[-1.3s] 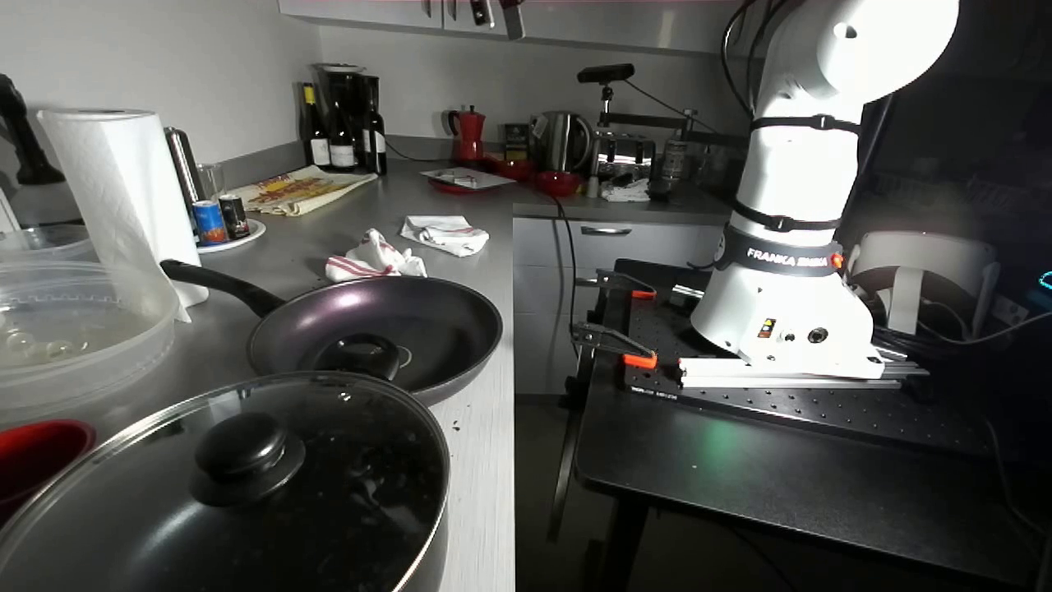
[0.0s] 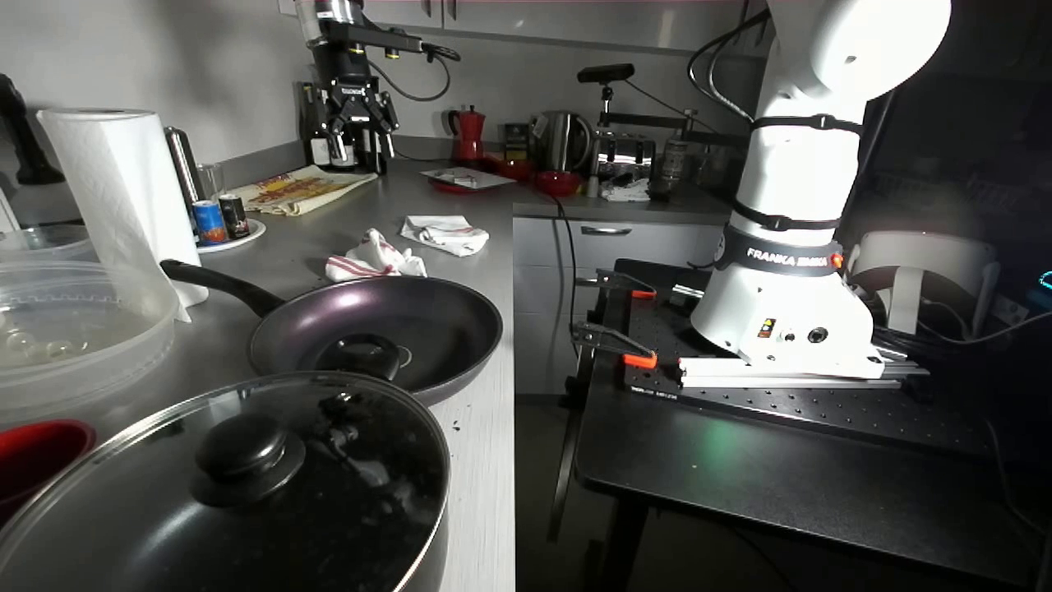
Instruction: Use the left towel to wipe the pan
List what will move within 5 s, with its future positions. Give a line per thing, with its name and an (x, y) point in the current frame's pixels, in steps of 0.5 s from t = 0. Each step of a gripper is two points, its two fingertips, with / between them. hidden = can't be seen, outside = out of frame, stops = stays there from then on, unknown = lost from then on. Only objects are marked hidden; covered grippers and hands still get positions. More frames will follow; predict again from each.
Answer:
white towel with red stripes: (375, 261) (375, 261) (375, 261) (375, 261) (375, 261) (371, 261) (348, 244) (342, 233) (354, 232) (376, 253) (394, 286)
gripper: (389, 159)/(346, 164) (391, 189)/(347, 196) (397, 219)/(355, 229) (408, 239)/(367, 252) (396, 250)/(372, 257) (376, 248)/(371, 249) (351, 224)/(346, 225) (323, 172)/(317, 172) (328, 168)/(323, 168) (361, 211)/(357, 213) (373, 247)/(370, 250)

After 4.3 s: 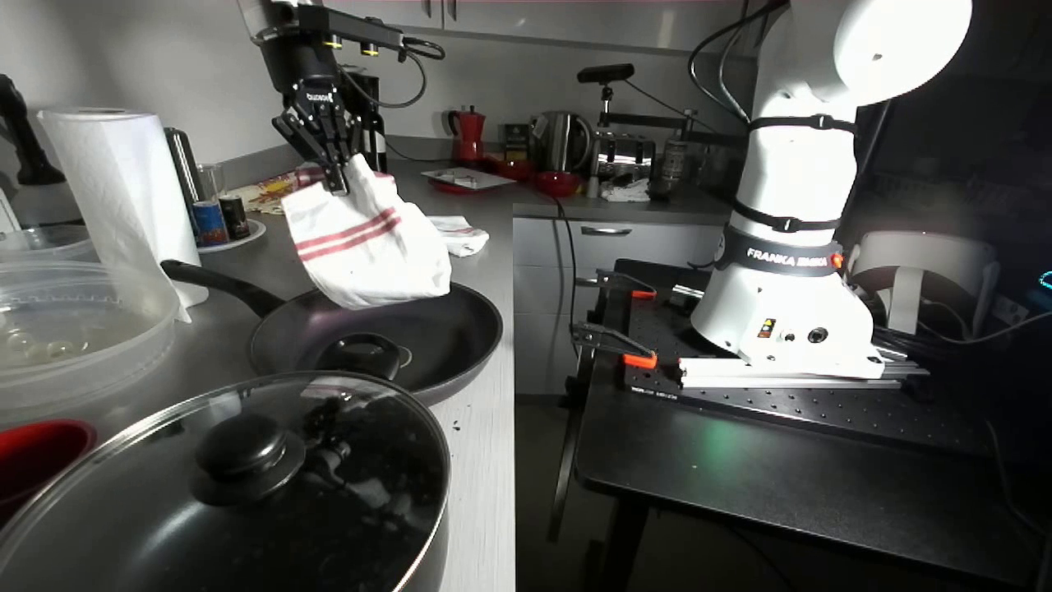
white towel with red stripes: (365, 238) (396, 279) (391, 299) (408, 303) (415, 303) (419, 312) (422, 319) (424, 325) (426, 340) (418, 347) (399, 342)
gripper: (349, 194)/(345, 195) (374, 237)/(371, 239) (370, 261)/(367, 264) (402, 274)/(401, 277) (404, 272)/(404, 276) (403, 289)/(404, 293) (407, 302)/(407, 306) (405, 306)/(406, 310) (399, 332)/(401, 336) (395, 349)/(398, 353) (364, 327)/(365, 331)

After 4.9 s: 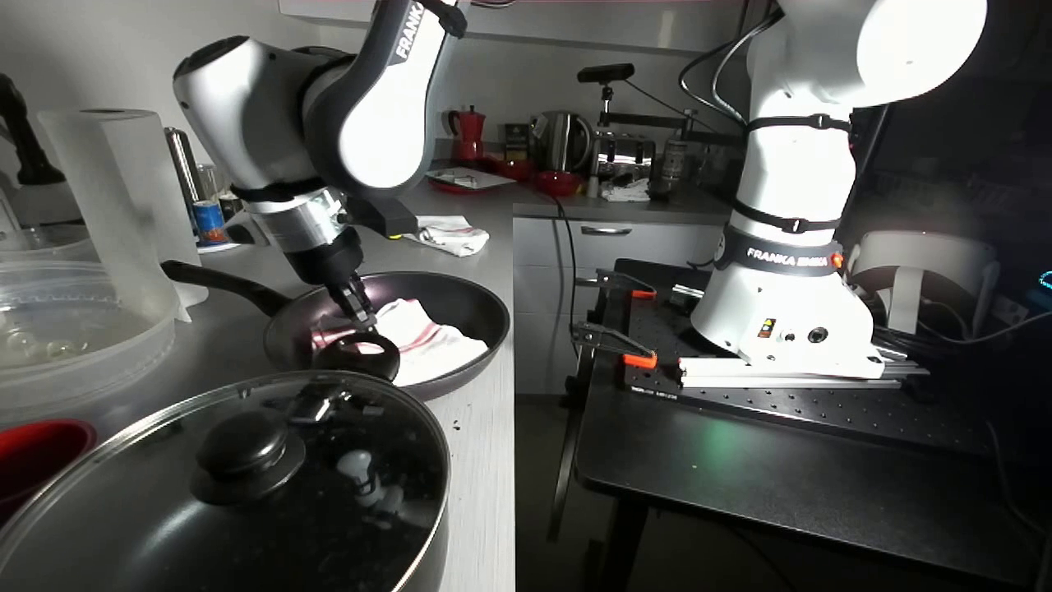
white towel with red stripes: (401, 344) (393, 337) (385, 331) (372, 344) (371, 357) (421, 345) (435, 333) (415, 328) (419, 338) (427, 351) (411, 345)
gripper: (371, 335)/(373, 339) (363, 316)/(364, 320) (362, 316)/(363, 320) (340, 334)/(341, 337) (328, 360)/(331, 364) (383, 347)/(386, 350) (407, 323)/(409, 325) (380, 308)/(381, 311) (379, 330)/(381, 333) (395, 366)/(399, 369) (378, 348)/(381, 351)

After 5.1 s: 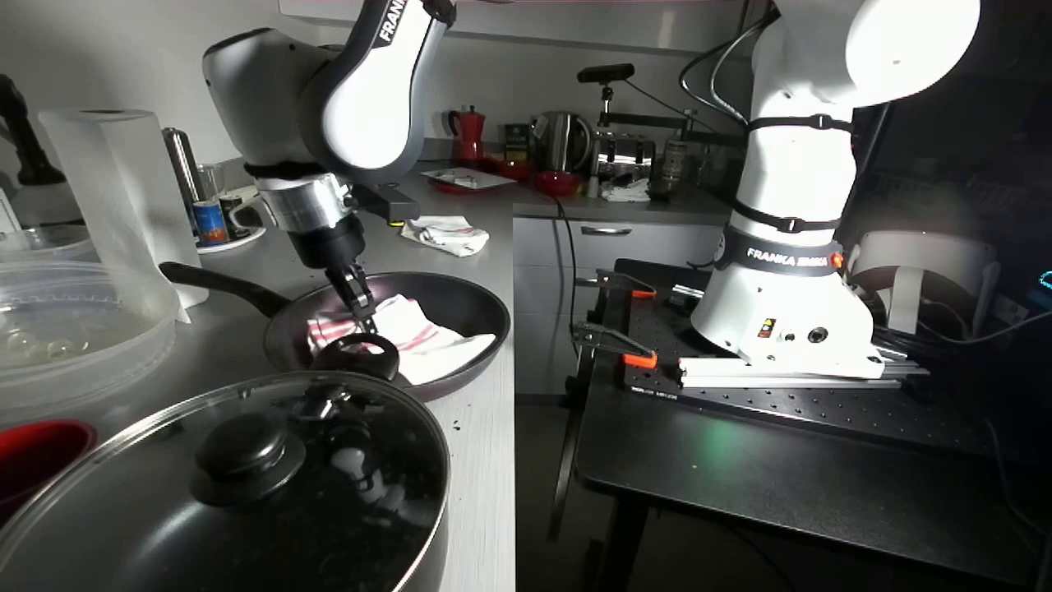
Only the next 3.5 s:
white towel with red stripes: (403, 340) (381, 303) (332, 250) (335, 229) (357, 221) (378, 213) (378, 227) (378, 238)
gripper: (369, 331)/(371, 334) (354, 284)/(355, 287) (315, 216)/(315, 219) (313, 129)/(310, 130) (357, 130)/(354, 131) (381, 171)/(378, 172) (385, 200)/(380, 202) (387, 192)/(365, 198)

